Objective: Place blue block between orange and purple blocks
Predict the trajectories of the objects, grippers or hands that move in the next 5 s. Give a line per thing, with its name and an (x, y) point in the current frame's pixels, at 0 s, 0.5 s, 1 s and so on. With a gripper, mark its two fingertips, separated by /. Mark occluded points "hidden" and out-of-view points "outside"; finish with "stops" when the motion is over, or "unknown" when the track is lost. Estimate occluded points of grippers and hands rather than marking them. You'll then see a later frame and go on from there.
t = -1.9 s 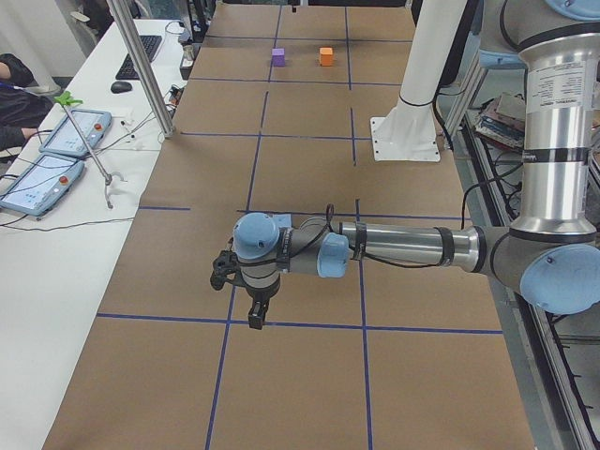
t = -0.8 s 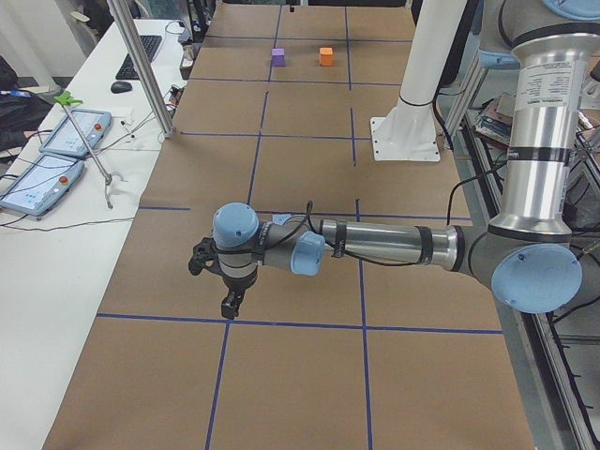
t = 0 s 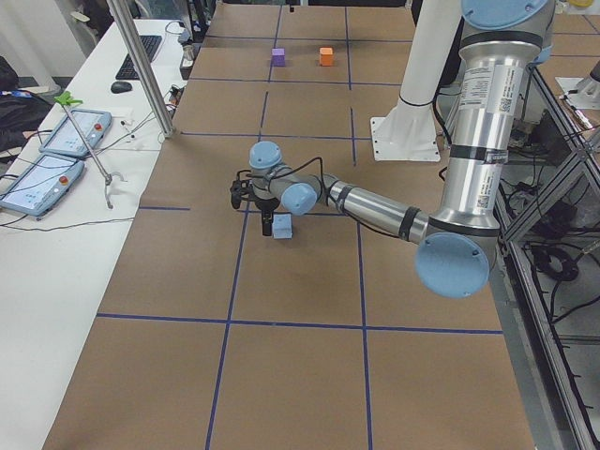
light blue block: (282, 226) (282, 226) (282, 226) (278, 215) (273, 191) (281, 144) (284, 139) (287, 135) stops
left gripper: (267, 235)/(268, 225) (274, 237)/(274, 226) (281, 239)/(280, 227) (280, 228)/(280, 216) (275, 200)/(275, 190) (283, 153)/(282, 144) (280, 147)/(279, 139) (276, 141)/(277, 133) (264, 158)/(266, 151) (234, 227)/(238, 220) (220, 276)/(225, 269)
right gripper: (292, 12)/(292, 9) (292, 12)/(292, 9) (292, 12)/(292, 9) (292, 12)/(292, 9) (292, 12)/(292, 9) (292, 12)/(292, 9) (292, 12)/(292, 9) (292, 12)/(292, 9) (290, 14)/(290, 11) (285, 20)/(285, 16) (282, 35)/(282, 31)

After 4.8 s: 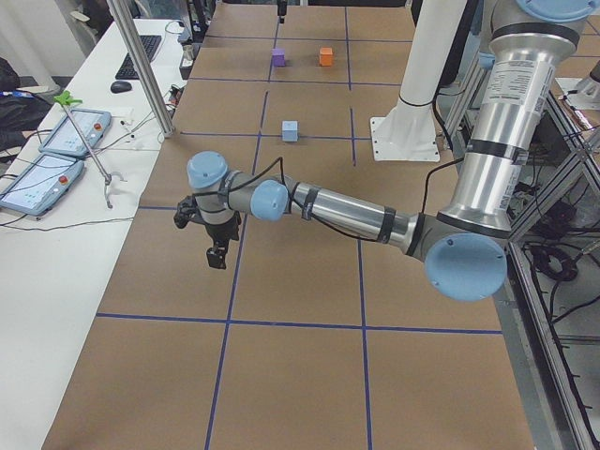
light blue block: (290, 131) (290, 131) (290, 131) (290, 131) (290, 131) (288, 128) (284, 117) (280, 107) (278, 88) (284, 52) (292, 51)
left gripper: (216, 268)/(221, 262) (226, 287)/(231, 280) (237, 306)/(241, 298) (245, 320)/(248, 312) stops
right gripper: (281, 23)/(281, 20) (284, 53)/(284, 48) (286, 83)/(286, 77) (287, 110)/(288, 103) (286, 128)/(287, 121) (286, 129)/(286, 121) (282, 121)/(282, 113) (278, 112)/(278, 105) (277, 95)/(277, 88) (284, 58)/(284, 52) (292, 57)/(292, 51)

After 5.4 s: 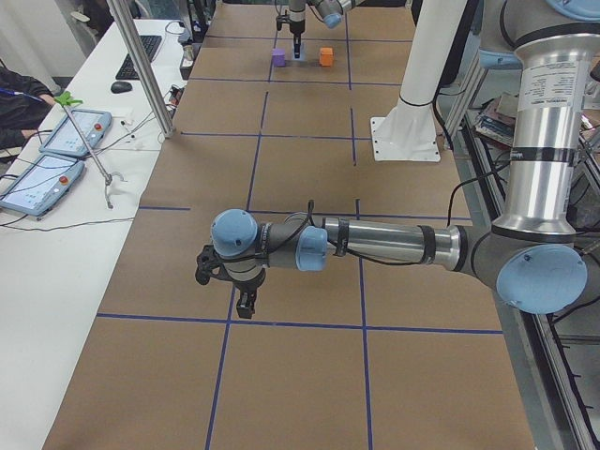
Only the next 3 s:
right gripper: (297, 58)/(297, 52) (296, 54)/(296, 47) (294, 49)/(294, 43) (293, 46)/(293, 40) outside outside outside

